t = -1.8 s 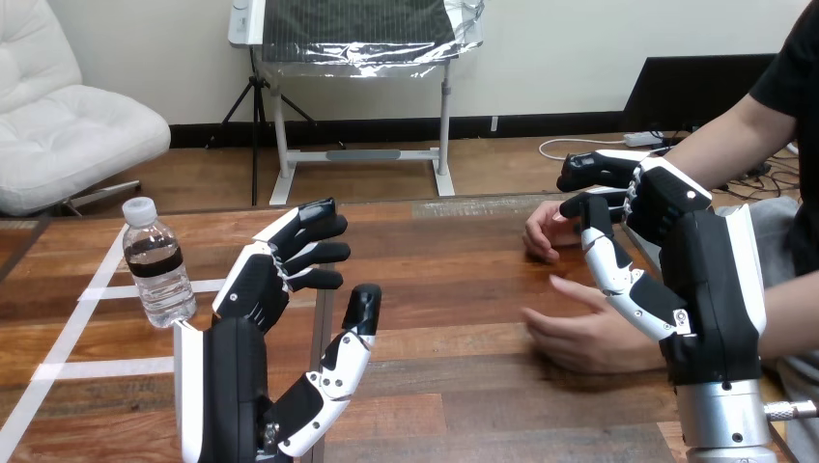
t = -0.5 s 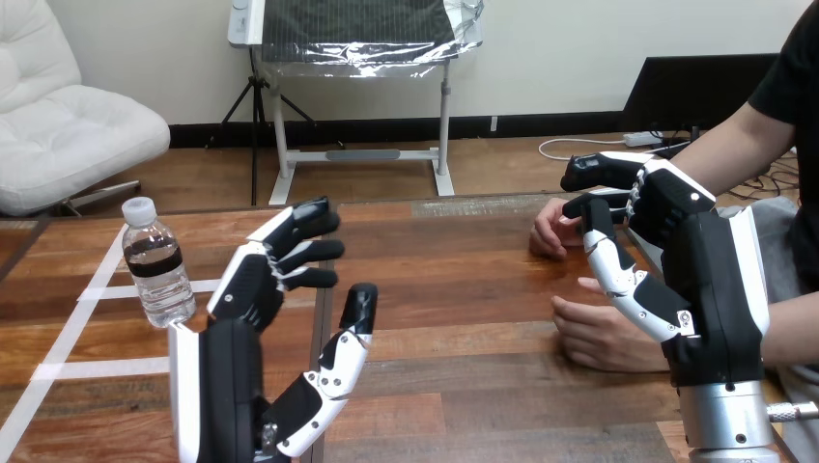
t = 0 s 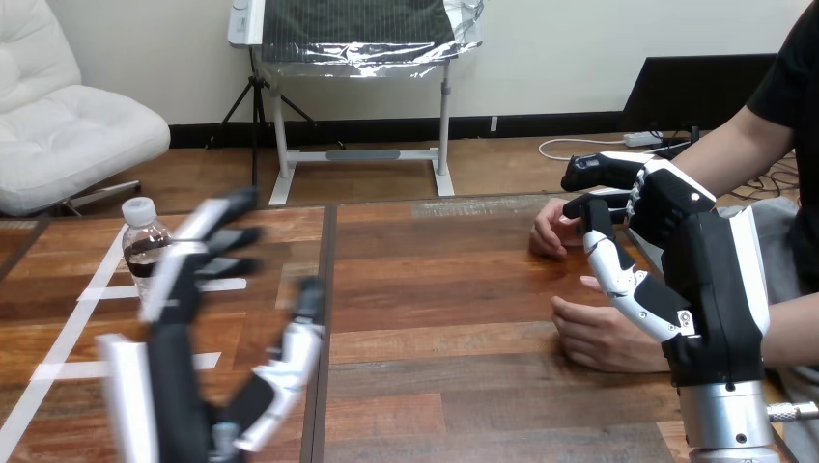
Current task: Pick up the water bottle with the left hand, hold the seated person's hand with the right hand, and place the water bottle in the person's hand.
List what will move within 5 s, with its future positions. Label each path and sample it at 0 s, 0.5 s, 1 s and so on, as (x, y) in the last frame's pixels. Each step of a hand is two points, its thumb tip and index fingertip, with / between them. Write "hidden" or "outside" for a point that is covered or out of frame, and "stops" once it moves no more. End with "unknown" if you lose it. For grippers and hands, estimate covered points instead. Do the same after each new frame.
left robot hand: (311, 281)/(252, 194) (237, 268)/(107, 176) (184, 260)/(11, 179) (176, 263)/(5, 207) (189, 268)/(29, 219) (204, 255)/(61, 207) (210, 228)/(78, 177) (210, 209)/(84, 158) (206, 199)/(81, 156) (198, 199)/(75, 161) (192, 202)/(73, 166)

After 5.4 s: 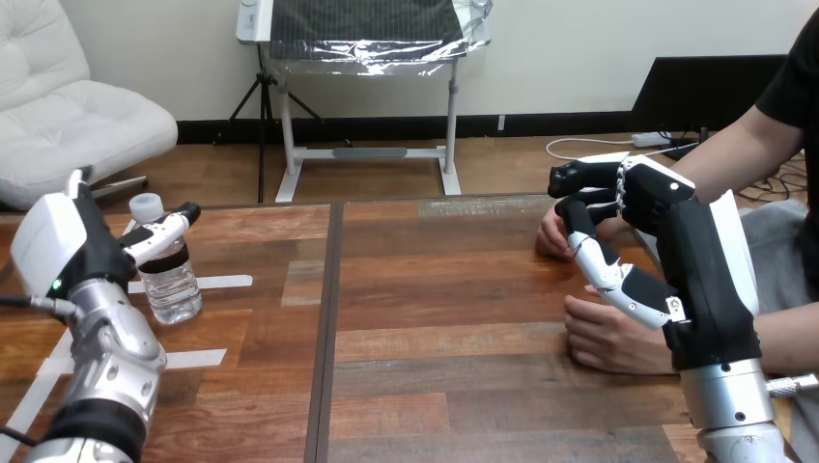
clear plastic water bottle: (164, 262) (164, 262) (167, 261) (173, 260) (180, 260) (180, 260) (181, 260) (189, 262) (199, 265) (208, 267) (216, 269)
left robot hand: (196, 208)/(88, 170) (210, 218)/(115, 184) (225, 225)/(135, 194) (232, 228)/(143, 199) (237, 230)/(148, 202) (237, 229)/(148, 202) (237, 233)/(151, 204) (232, 241)/(166, 209) (232, 249)/(181, 215) (236, 255)/(192, 220) (241, 261)/(203, 225)

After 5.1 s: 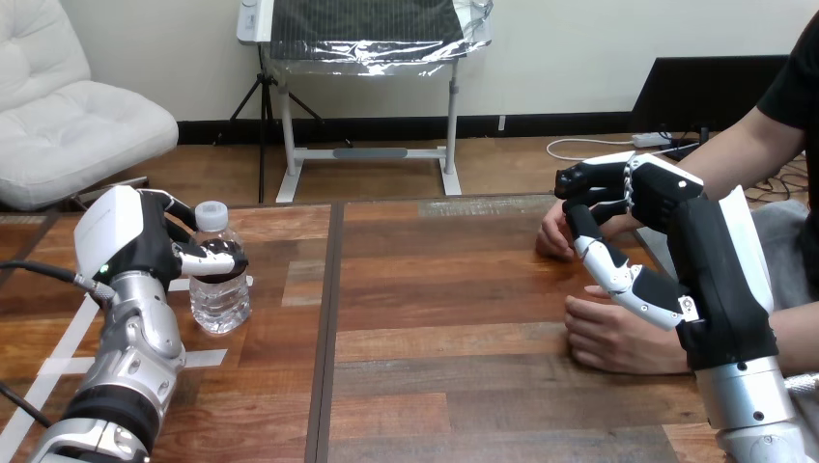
clear plastic water bottle: (218, 270) (219, 270) (223, 269) (237, 270) (260, 275) (276, 283) (294, 294) (309, 302) (321, 302) (342, 289) (356, 247)
left robot hand: (242, 262)/(205, 226) (245, 262)/(207, 227) (249, 263)/(211, 228) (261, 265)/(223, 230) (281, 269)/(242, 235) (297, 277)/(257, 242) (315, 290)/(275, 250) (332, 300)/(291, 256) (345, 303)/(302, 255) (365, 295)/(320, 239) (381, 261)/(331, 193)
right robot hand: (569, 207)/(559, 191) (571, 207)/(561, 192) (572, 209)/(562, 193) (573, 210)/(563, 195) (573, 211)/(562, 196) (573, 213)/(561, 197) (571, 215)/(561, 199) (569, 221)/(560, 201) (559, 264)/(560, 203) (560, 326)/(574, 203) (592, 347)/(598, 213)

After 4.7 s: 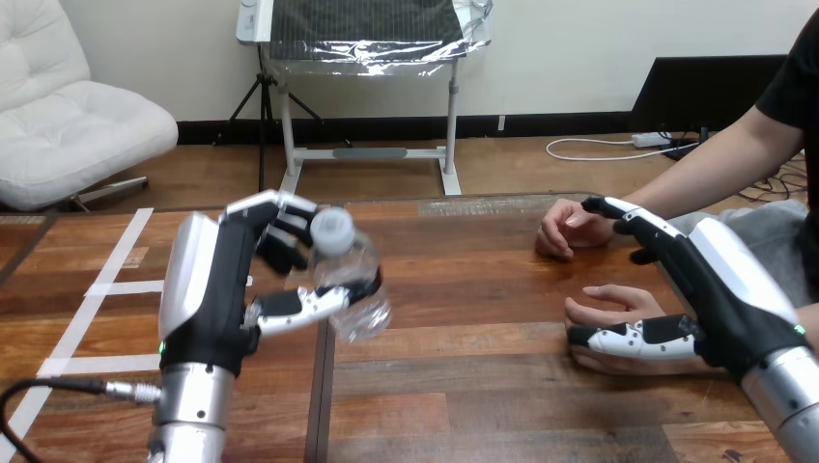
clear plastic water bottle: (351, 276) (360, 228) (347, 187) (346, 188) (344, 189) (344, 192) (344, 195) stops
left robot hand: (374, 285)/(328, 228) (386, 244)/(333, 170) (374, 211)/(311, 123) (374, 212)/(312, 124) (374, 212)/(312, 125) (374, 215)/(312, 127) (374, 218)/(312, 129) stops
right robot hand: (572, 335)/(585, 202) (605, 354)/(607, 220) (648, 371)/(633, 246) (673, 383)/(644, 262) (699, 395)/(656, 278) (712, 403)/(669, 292) (721, 410)/(682, 304) (731, 417)/(696, 317) (729, 415)/(703, 322) (726, 411)/(704, 321) (721, 403)/(699, 319)
person's left hand: (584, 290)/(566, 302) (582, 290)/(564, 302) (580, 293)/(563, 304) (580, 295)/(564, 306) (581, 296)/(564, 307) (578, 298)/(562, 308) (575, 300)/(559, 309) (571, 301)/(556, 311) (568, 305)/(554, 313) stops

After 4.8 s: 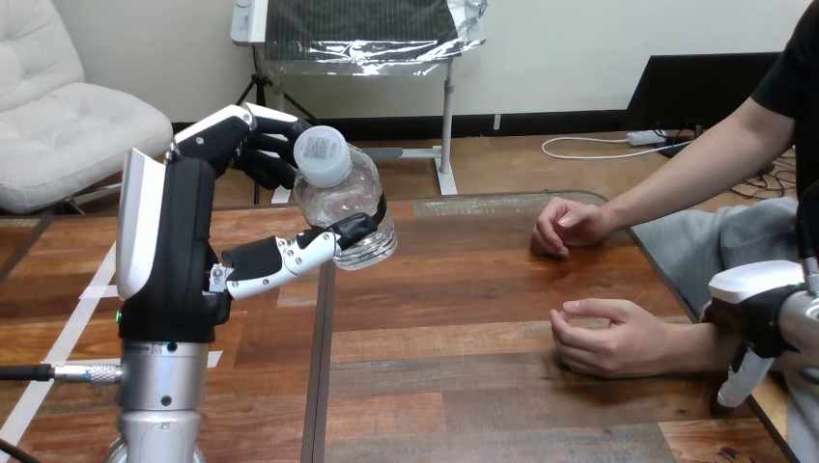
right robot hand: (722, 404)/(701, 320) (720, 400)/(696, 317) (712, 394)/(688, 312) (703, 389)/(681, 308) (695, 385)/(676, 305) (691, 382)/(675, 304) (687, 381)/(674, 302) (680, 376)/(671, 297) (673, 366)/(668, 286) (671, 349)/(668, 267) (672, 330)/(669, 243)
person's left hand: (564, 306)/(552, 312) (564, 301)/(552, 310) (564, 301)/(552, 310) (563, 304)/(554, 311) (562, 303)/(554, 309) (563, 295)/(552, 301) (563, 293)/(551, 300) (558, 293)/(549, 299) (553, 293)/(545, 297) (552, 272)/(545, 277) (553, 239)/(546, 247)

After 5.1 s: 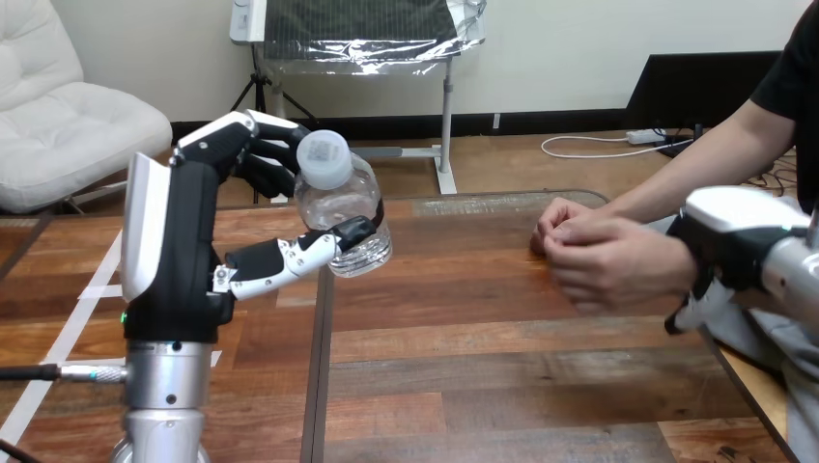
clear plastic water bottle: (343, 206) (361, 204) (395, 204) (441, 207) (487, 207) (532, 206) (545, 200) (550, 198) (555, 198) stops
left robot hand: (372, 226)/(314, 137) (391, 224)/(334, 135) (427, 222)/(372, 132) (474, 222)/(422, 132) (521, 221)/(473, 133) (567, 219)/(524, 134) (577, 212)/(537, 130) (585, 208)/(541, 128) (591, 208)/(547, 127) (587, 213)/(551, 132) (584, 217)/(555, 136)
right robot hand: (672, 326)/(669, 238) (665, 302)/(669, 209) (666, 279)/(669, 180) (656, 266)/(657, 159) (644, 258)/(640, 148) (632, 251)/(623, 140) (625, 249)/(615, 138) (626, 249)/(616, 138) (627, 250)/(615, 138) (630, 254)/(610, 140) (632, 258)/(605, 142)
person's left hand: (553, 233)/(546, 240) (559, 214)/(552, 228) (559, 194)/(545, 223) (547, 184)/(537, 248) (544, 172)/(527, 260) (544, 159)/(517, 267) (544, 156)/(506, 252) (547, 155)/(516, 240) (552, 154)/(521, 235) (553, 158)/(522, 240) (554, 162)/(523, 246)

